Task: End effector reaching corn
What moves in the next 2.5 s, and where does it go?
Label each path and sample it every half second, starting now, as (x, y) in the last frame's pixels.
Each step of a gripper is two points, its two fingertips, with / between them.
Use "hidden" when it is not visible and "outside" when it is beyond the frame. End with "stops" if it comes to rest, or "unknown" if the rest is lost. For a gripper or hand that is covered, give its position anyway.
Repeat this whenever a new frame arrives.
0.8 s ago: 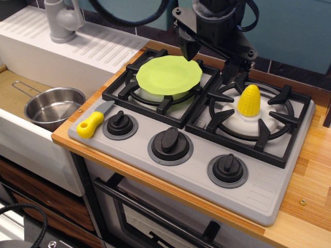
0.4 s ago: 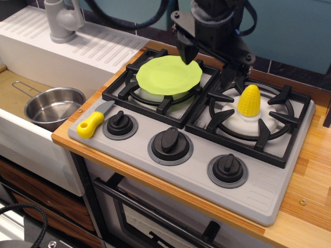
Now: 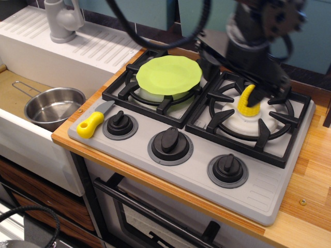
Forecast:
black robot gripper: (208, 81)/(250, 106) (223, 77)/(268, 103) (225, 69)/(266, 92) (235, 70)/(274, 91) (233, 79)/(271, 101) (228, 87)/(265, 110)

